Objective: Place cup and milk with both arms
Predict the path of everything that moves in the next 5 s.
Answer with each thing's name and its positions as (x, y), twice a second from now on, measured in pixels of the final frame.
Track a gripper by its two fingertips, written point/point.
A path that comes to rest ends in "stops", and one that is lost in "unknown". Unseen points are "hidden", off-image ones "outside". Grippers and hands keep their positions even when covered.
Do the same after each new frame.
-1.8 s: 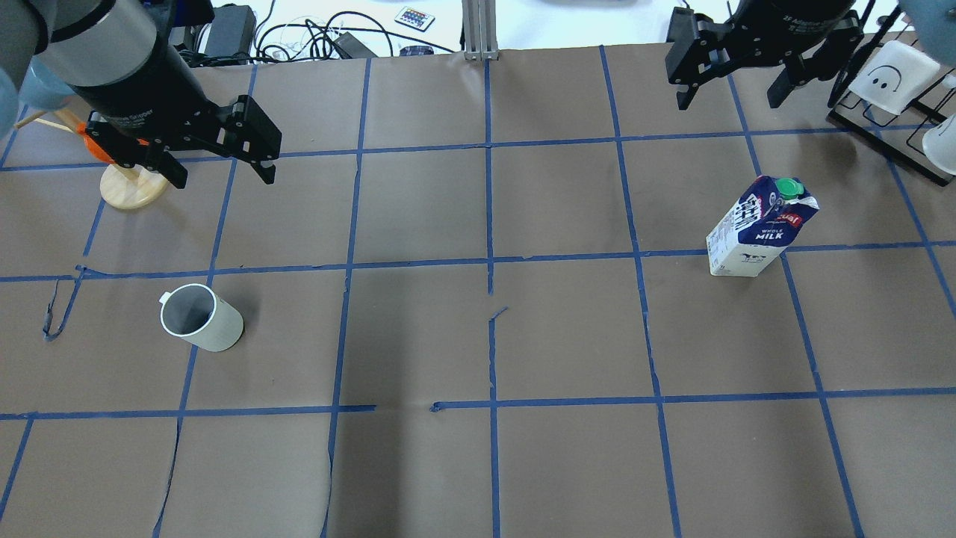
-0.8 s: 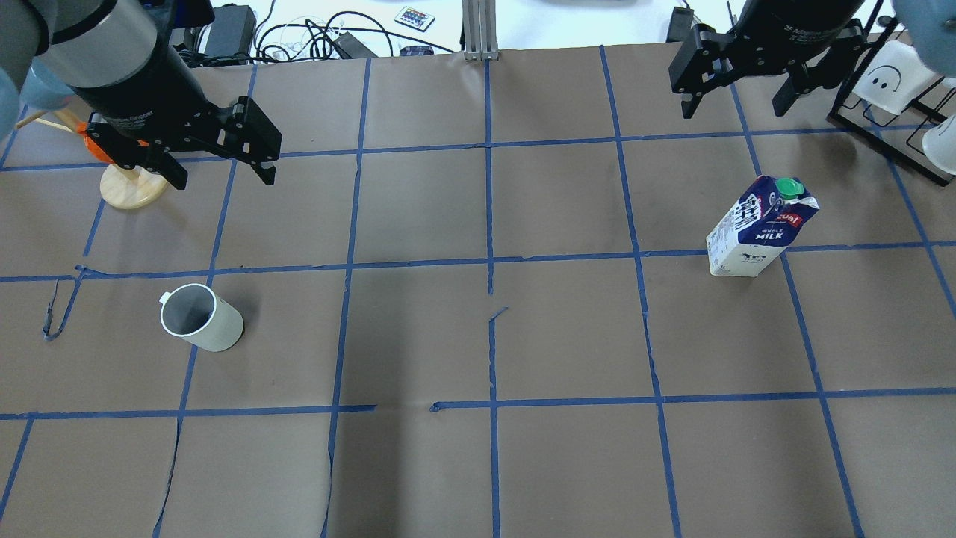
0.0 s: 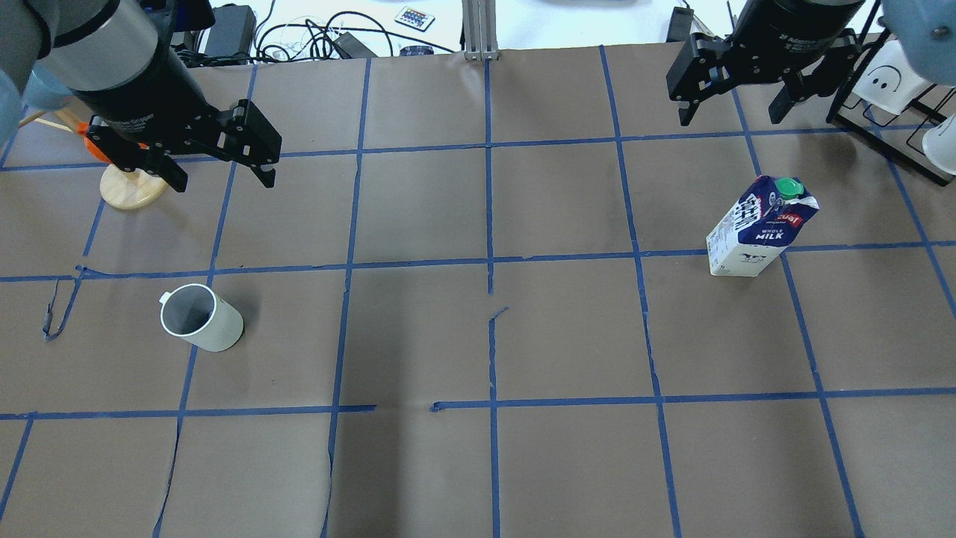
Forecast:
robot's left gripper: (189, 186)/(269, 180) (189, 186)/(269, 181) (190, 187)/(270, 181) (190, 189)/(270, 184) (194, 191)/(274, 186) (194, 190)/(273, 185) (187, 189)/(266, 184) (190, 202)/(261, 198) (206, 250)/(266, 247) (193, 299)/(252, 298) (200, 322)/(245, 321)
robot's right gripper: (686, 117)/(769, 116) (686, 117)/(769, 116) (687, 117)/(769, 115) (690, 115)/(773, 114) (692, 110)/(775, 108) (695, 112)/(778, 107) (689, 119)/(769, 114) (716, 105)/(795, 102) (759, 136)/(834, 139) (760, 166)/(828, 169) (760, 184)/(825, 187)

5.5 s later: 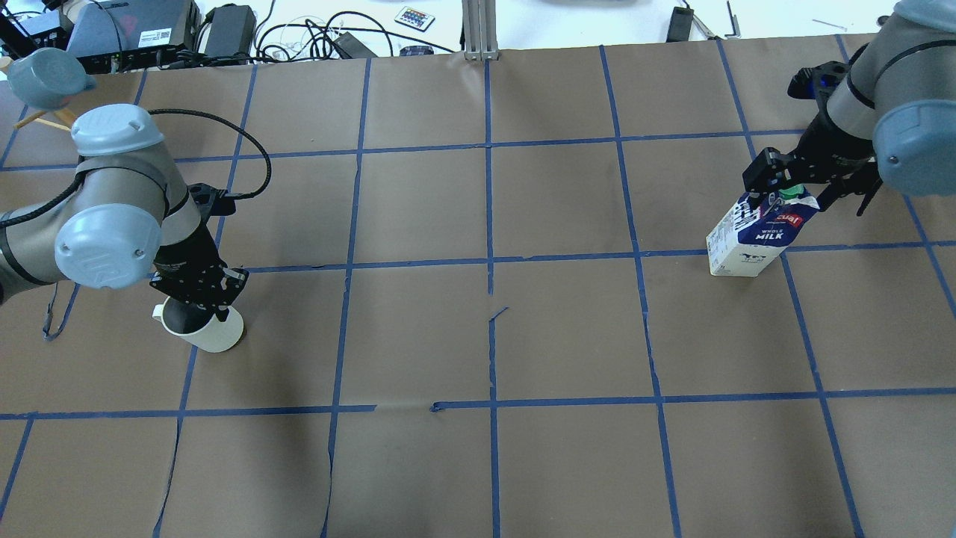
white cup: (202, 320) (267, 302) (355, 311) (435, 335) (472, 347) (481, 342) (487, 340) stops
blue and white milk carton: (760, 227) (760, 227) (762, 229) (763, 231) (750, 229) (707, 226) (667, 232) (632, 251) (580, 284) (567, 300) (554, 317)
robot's left gripper: (221, 315)/(224, 315) (268, 288)/(271, 288) (383, 297)/(386, 297) (474, 334)/(477, 334) (497, 345)/(500, 345) (505, 337)/(508, 337) (491, 324)/(519, 320) (428, 251)/(495, 240) (282, 188)/(359, 177) (207, 164)/(287, 154) (199, 156)/(278, 150)
robot's right gripper: (756, 201)/(819, 204) (758, 209)/(807, 210) (765, 213)/(796, 214) (766, 212)/(790, 212) (759, 209)/(779, 209) (708, 206)/(728, 205) (669, 213)/(689, 213) (633, 230)/(654, 230) (572, 265)/(593, 265) (541, 287)/(562, 286) (543, 301)/(564, 300)

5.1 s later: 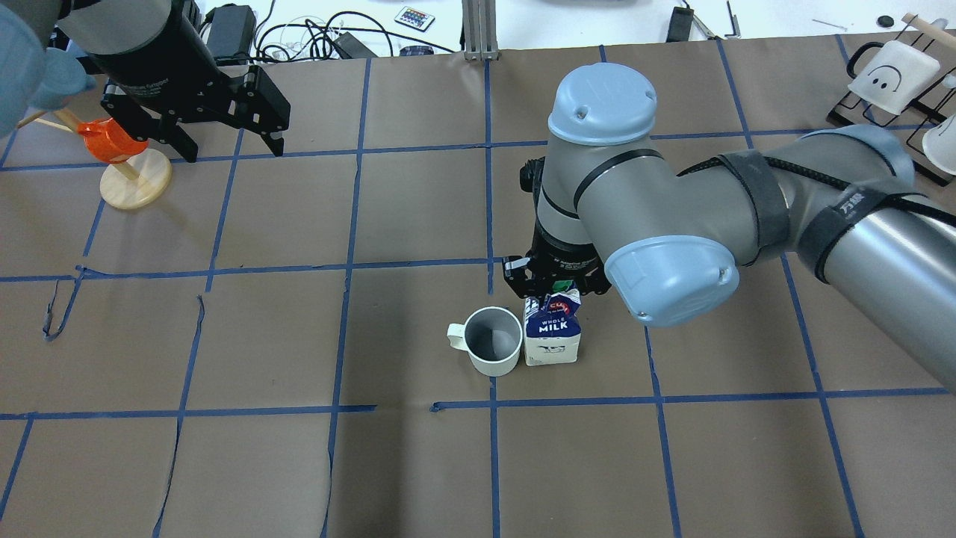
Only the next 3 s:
robot's right gripper: (543, 302)/(565, 301) (532, 303)/(577, 301) (543, 214)/(612, 216) (643, 114)/(722, 120) (640, 109)/(722, 107) (634, 116)/(715, 107) (640, 117)/(721, 108)

